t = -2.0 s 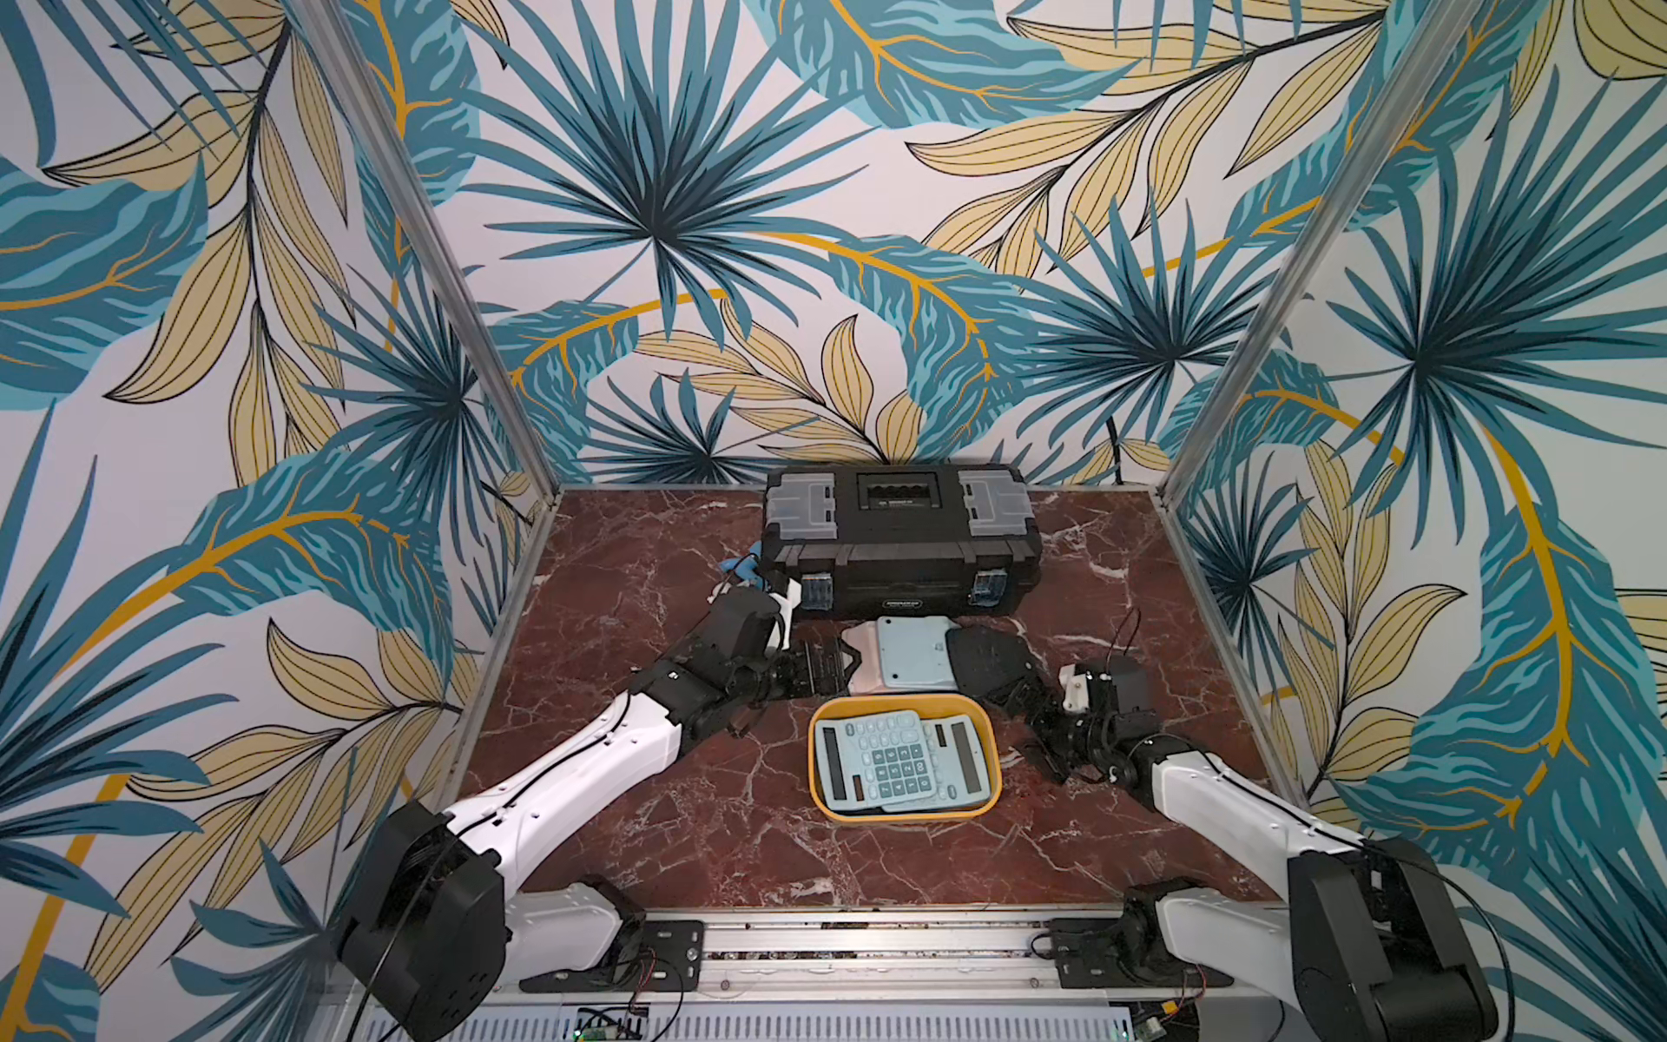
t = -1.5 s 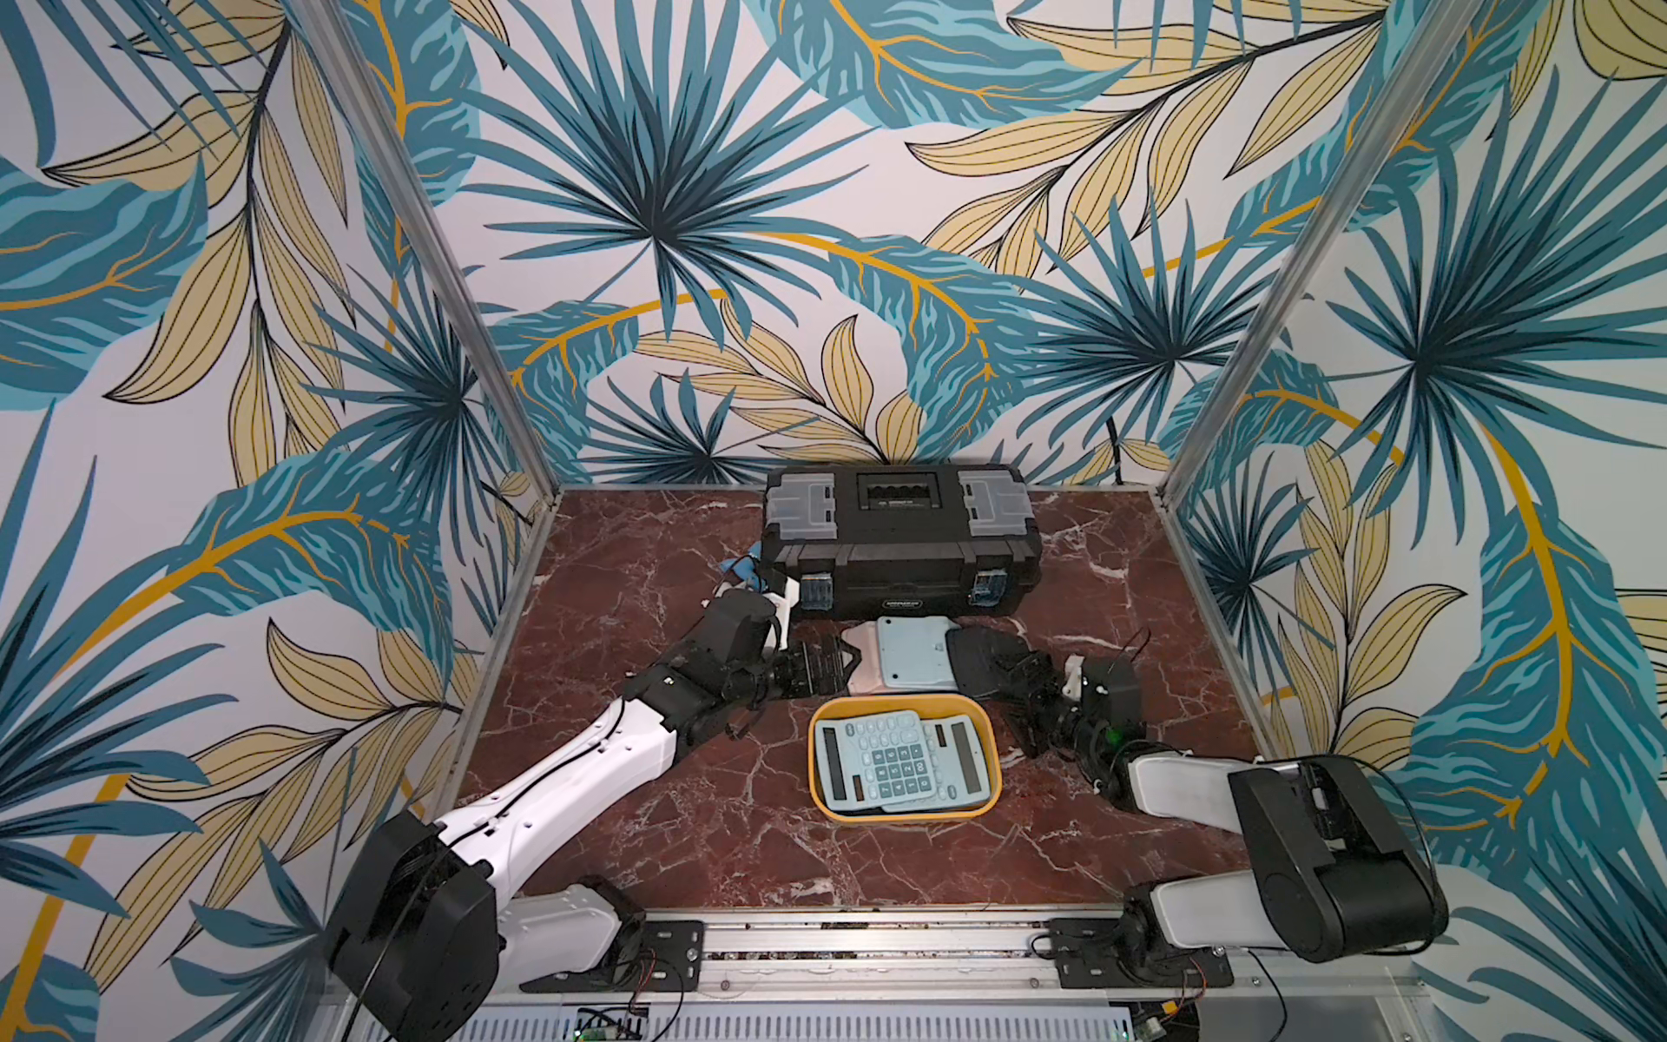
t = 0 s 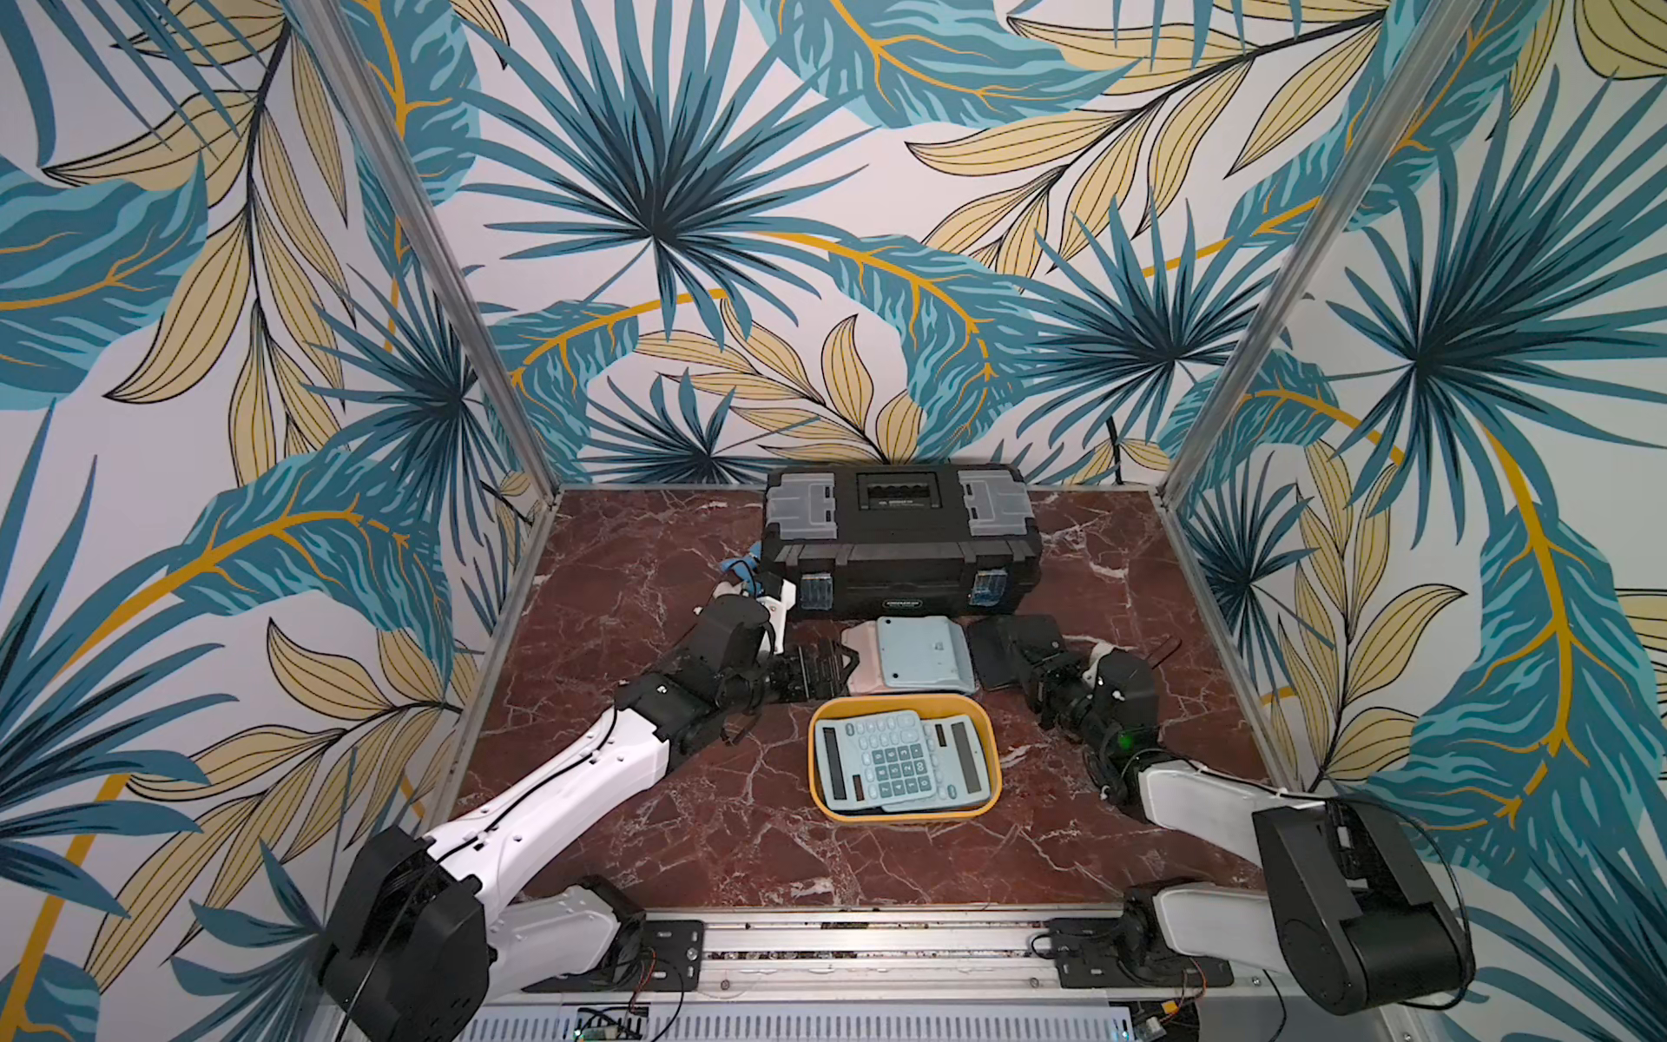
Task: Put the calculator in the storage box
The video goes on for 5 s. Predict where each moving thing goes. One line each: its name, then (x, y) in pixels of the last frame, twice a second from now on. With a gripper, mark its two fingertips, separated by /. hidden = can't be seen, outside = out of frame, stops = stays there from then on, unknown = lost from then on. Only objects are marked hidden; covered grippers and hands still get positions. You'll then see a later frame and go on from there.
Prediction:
black calculator: (1016, 651) (1016, 651) (1016, 651) (1019, 647) (1027, 642) (1037, 641) (1015, 632) (971, 636) (923, 644) (896, 657) (887, 663)
left gripper: (860, 656)/(849, 680) (857, 656)/(849, 680) (857, 656)/(849, 680) (856, 656)/(847, 680) (855, 656)/(847, 680) (852, 656)/(844, 680) (854, 656)/(844, 680) (860, 636)/(840, 659) (863, 620)/(837, 649) (853, 624)/(829, 663) (845, 636)/(828, 669)
right gripper: (1024, 651)/(1018, 680) (1034, 656)/(1029, 683) (1024, 656)/(1021, 677) (1026, 654)/(1023, 671) (1037, 654)/(1034, 670) (1047, 659)/(1042, 672) (1019, 659)/(1009, 670) (979, 666)/(970, 675) (936, 675)/(935, 678) (912, 680)/(920, 675) (908, 679)/(919, 678)

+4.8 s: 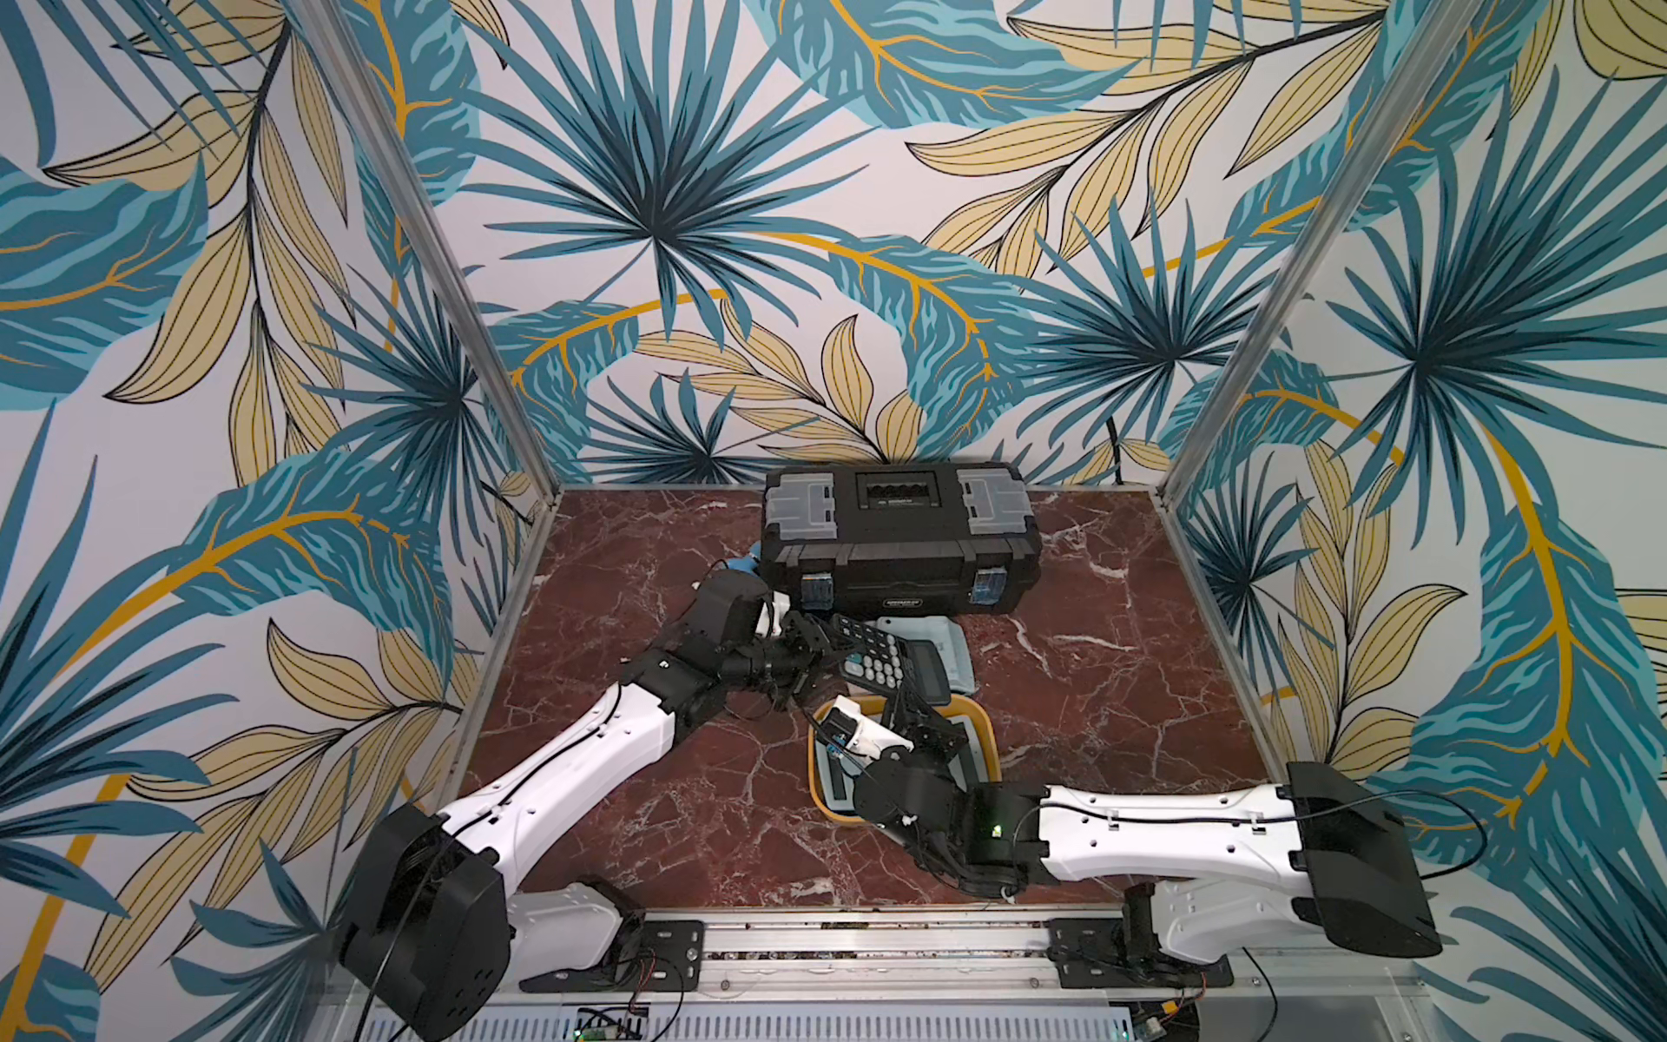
black calculator: (888, 662) (886, 665) (879, 654) (869, 634) (874, 633) (876, 638) (873, 638) (874, 638) (875, 640) (877, 643) (887, 649)
left gripper: (847, 630)/(826, 672) (843, 643)/(831, 665) (840, 640)/(832, 653) (837, 626)/(829, 639) (842, 631)/(835, 642) (844, 638)/(836, 649) (841, 638)/(833, 649) (843, 640)/(835, 651) (844, 643)/(836, 653) (842, 635)/(836, 662) (838, 633)/(834, 669)
right gripper: (909, 680)/(917, 675) (905, 678)/(922, 682) (922, 677)/(943, 691) (952, 675)/(973, 700) (957, 642)/(980, 675) (946, 613)/(968, 650) (938, 607)/(956, 643) (945, 611)/(961, 647) (929, 626)/(946, 658) (924, 632)/(938, 653) (935, 638)/(946, 653)

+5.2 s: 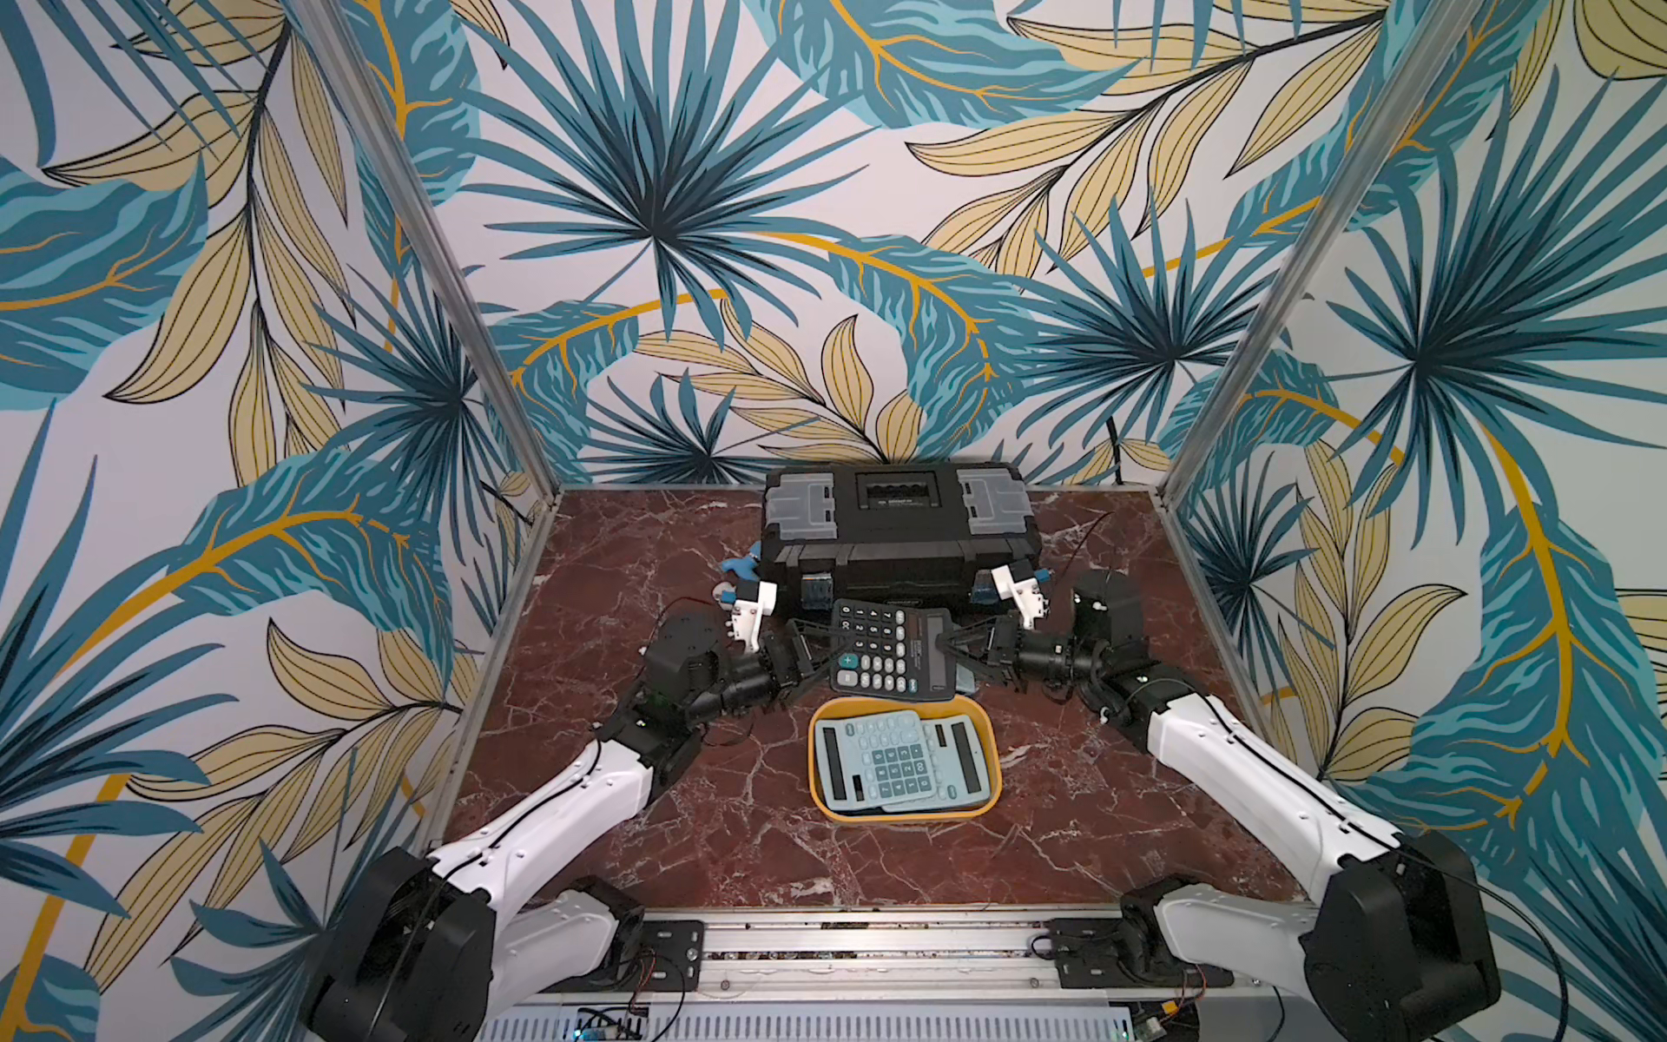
black calculator: (891, 651) (927, 706) (938, 738) (936, 743) stops
left gripper: (836, 633)/(833, 672) (823, 652)/(819, 683) (820, 656)/(815, 685) (820, 656)/(815, 685) (820, 656)/(815, 685) (820, 656)/(815, 685) (820, 656)/(815, 685) (831, 654)/(826, 683) (863, 645)/(854, 669) (884, 651)/(876, 672) (890, 656)/(880, 675)
right gripper: (940, 641)/(951, 654) (971, 686)/(979, 697) (979, 712)/(987, 722) (978, 716)/(986, 726) (977, 720)/(985, 731) (979, 724)/(987, 734) (982, 724)/(992, 737) (974, 688)/(992, 706) (961, 655)/(982, 676) (944, 644)/(960, 660) (921, 631)/(949, 652)

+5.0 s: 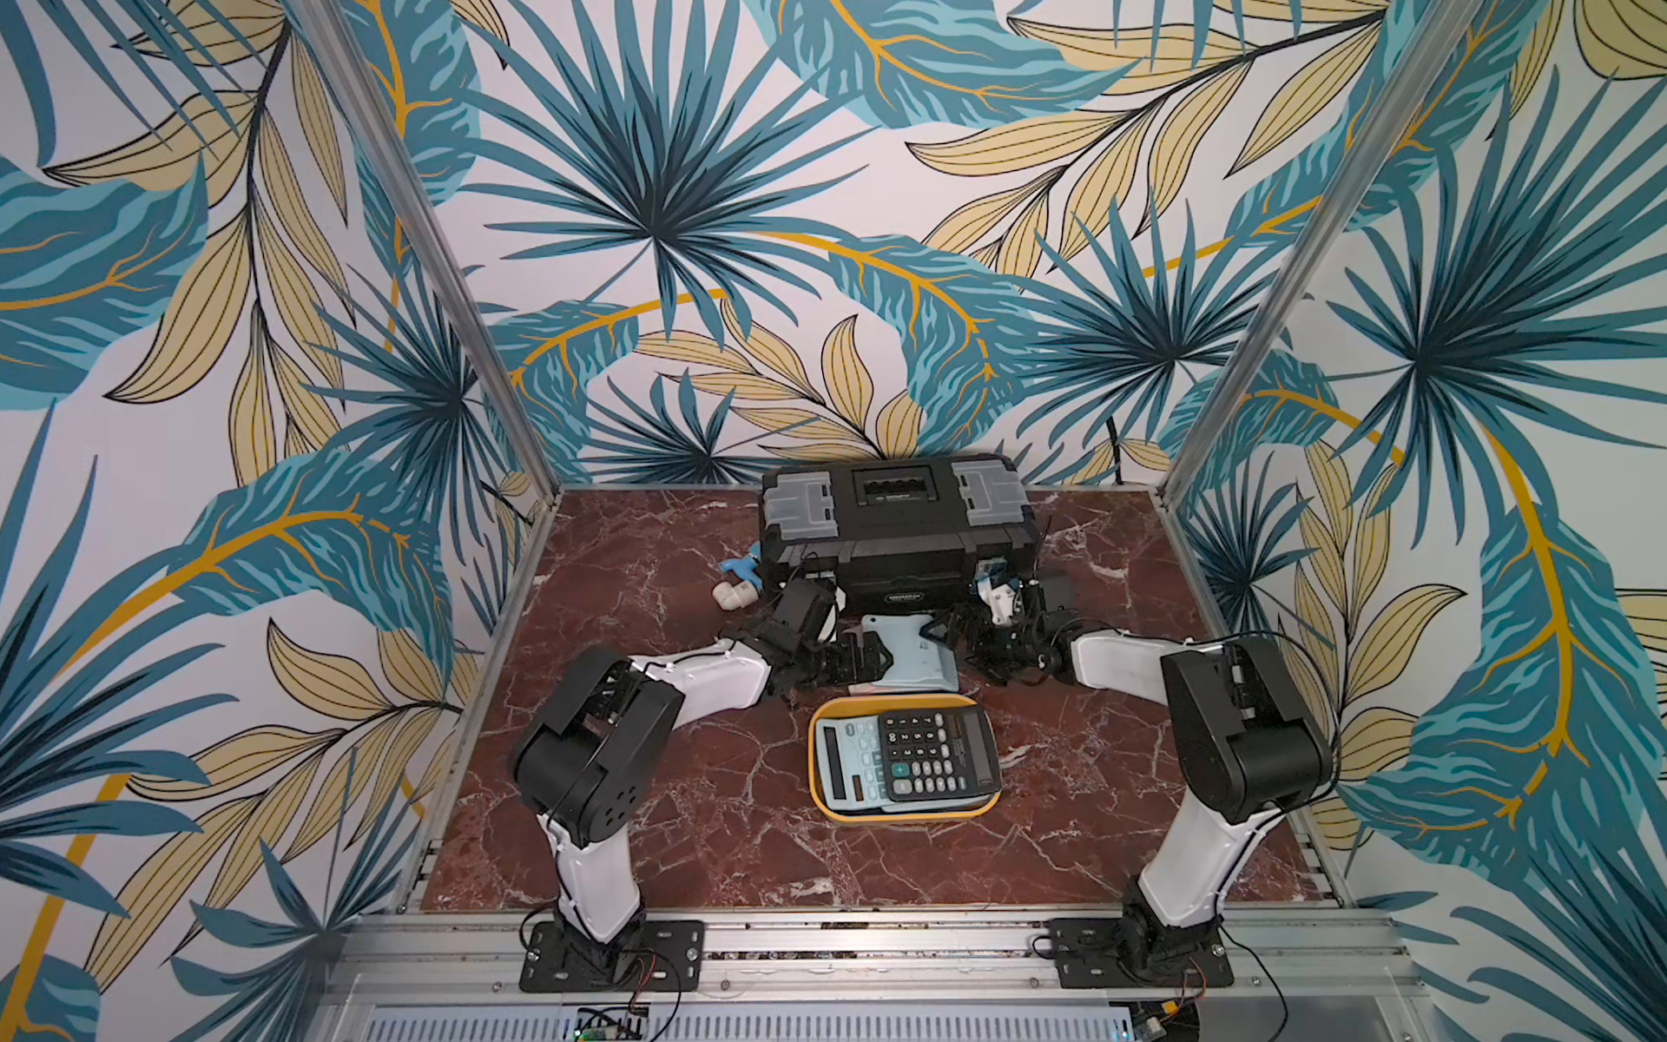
left gripper: (891, 656)/(880, 675) (899, 646)/(883, 664) (897, 634)/(885, 651) (888, 634)/(881, 648) (891, 635)/(887, 650) (902, 635)/(906, 651) (913, 651)/(922, 661) (909, 663)/(919, 672) (898, 666)/(912, 678) (883, 656)/(911, 678) (857, 624)/(908, 671)
right gripper: (920, 630)/(948, 651) (912, 628)/(940, 651) (912, 630)/(940, 651) (921, 627)/(950, 651) (952, 614)/(980, 646) (979, 601)/(1007, 644) (968, 600)/(994, 655) (952, 609)/(979, 660) (944, 625)/(969, 659) (951, 632)/(967, 651) (971, 638)/(981, 651)

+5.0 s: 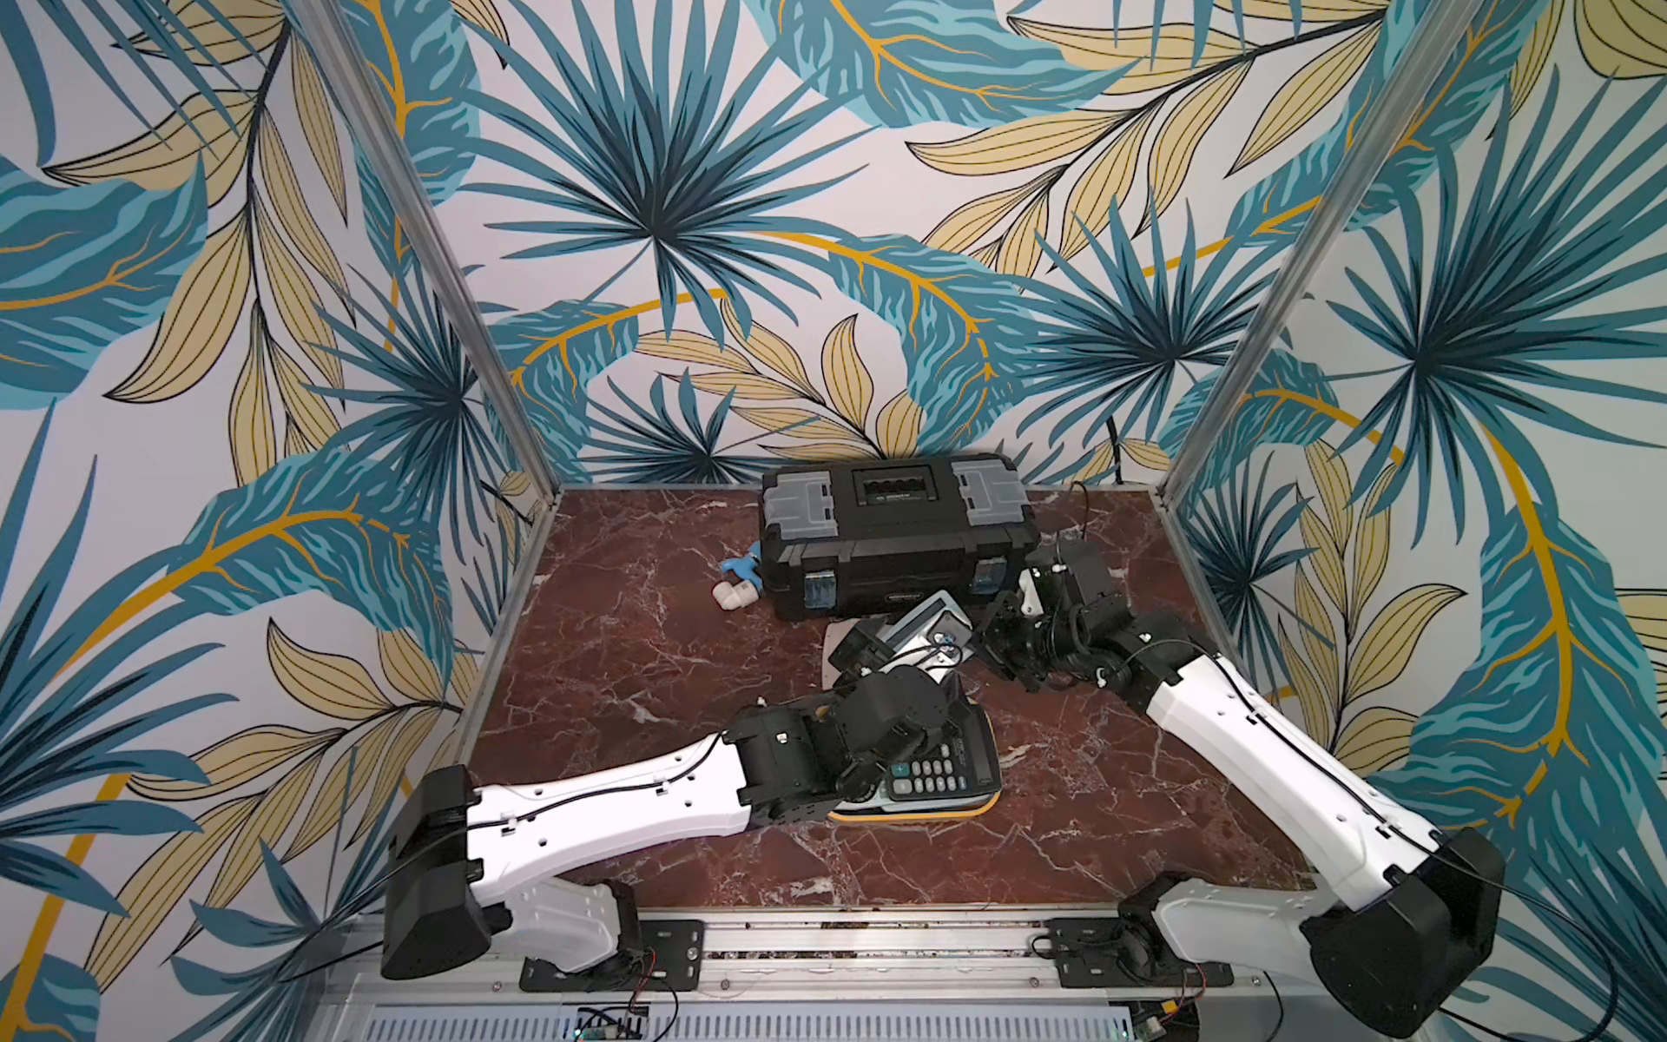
light blue calculator: (933, 649) (966, 645) (955, 671) (923, 691) (904, 696) (898, 698) (901, 698) (899, 667) (893, 651) stops
left gripper: (857, 628)/(909, 672) (853, 579)/(897, 651) (840, 624)/(834, 654) (847, 630)/(837, 650) (852, 656)/(840, 671) (854, 668)/(843, 680) (857, 672)/(847, 680) (852, 649)/(841, 659) (839, 643)/(833, 656) stops
right gripper: (969, 638)/(979, 651) (992, 637)/(1002, 653) (983, 661)/(994, 674) (958, 675)/(971, 685) (942, 675)/(955, 685) (937, 675)/(948, 685) (933, 672)/(946, 683) (930, 672)/(943, 683) (930, 649)/(943, 659) stops

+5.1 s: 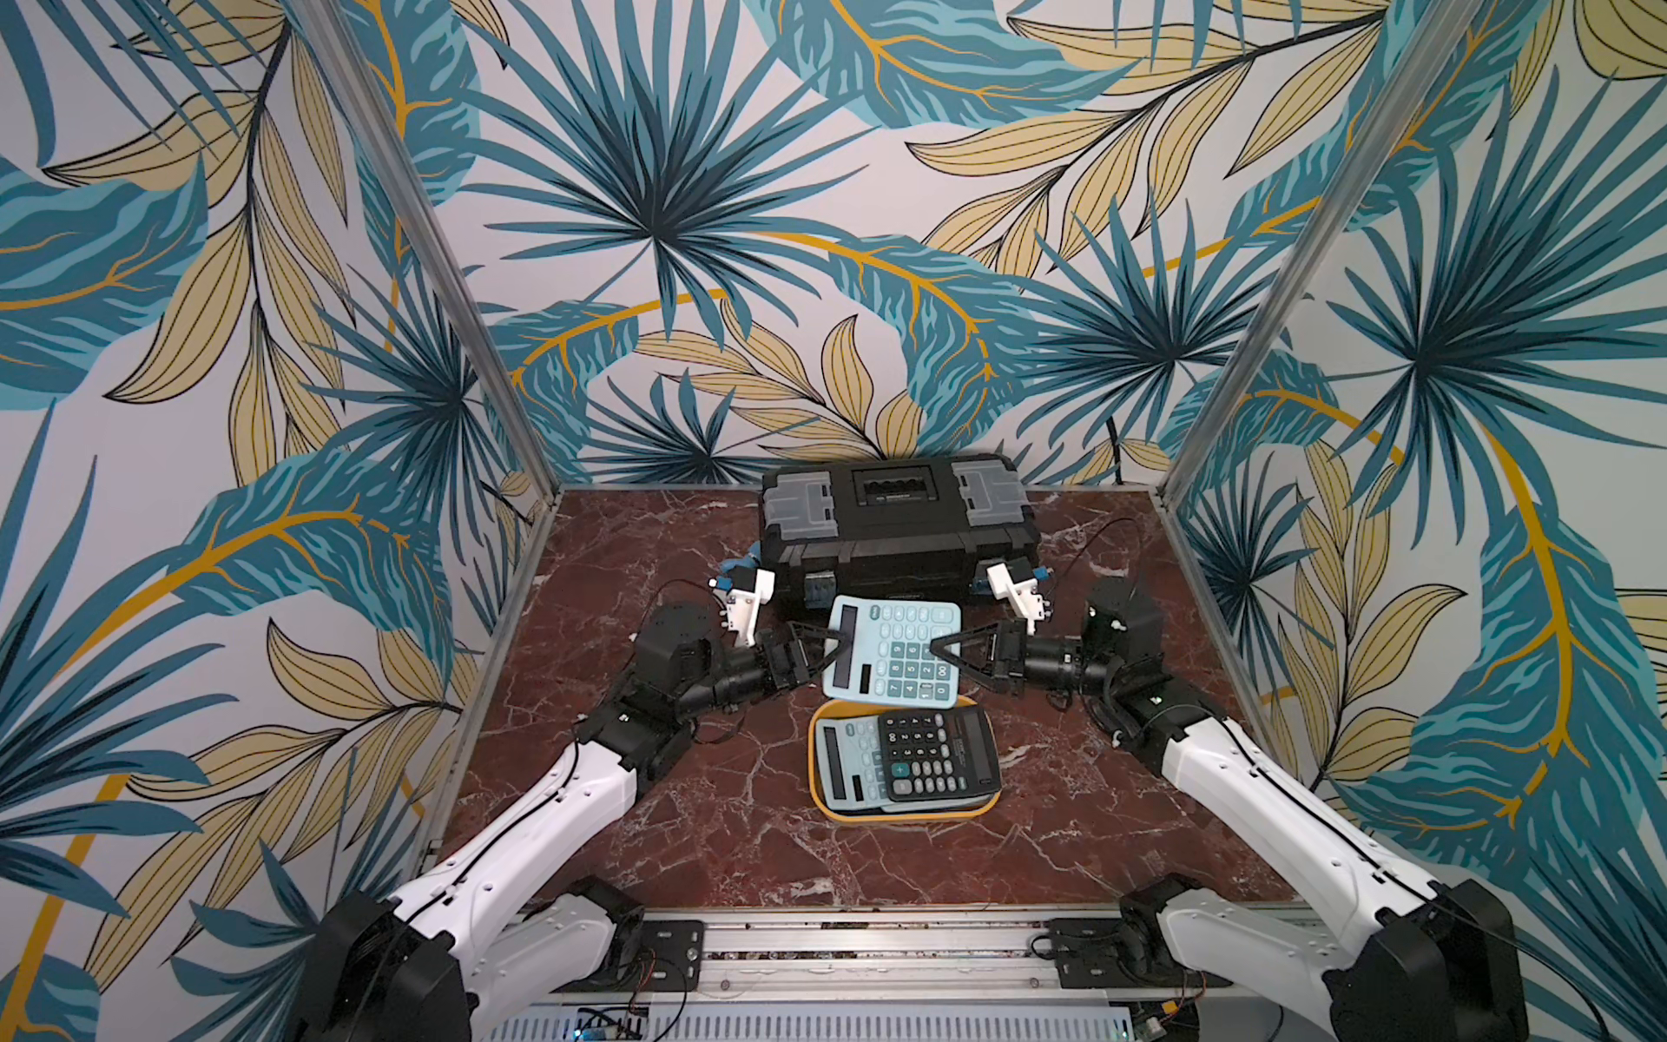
light blue calculator: (893, 651) (883, 678) (873, 719) (875, 732) (873, 736) (873, 740) (875, 746) stops
left gripper: (844, 633)/(836, 659) (824, 650)/(820, 683) stops
right gripper: (930, 646)/(943, 656) (919, 666)/(932, 677) (904, 703)/(917, 714) (901, 716)/(914, 727) (899, 719)/(912, 729) (899, 722)/(912, 732) (901, 730)/(914, 739) (907, 732)/(918, 742) (914, 728)/(926, 743) (920, 726)/(935, 746) (925, 724)/(943, 748)

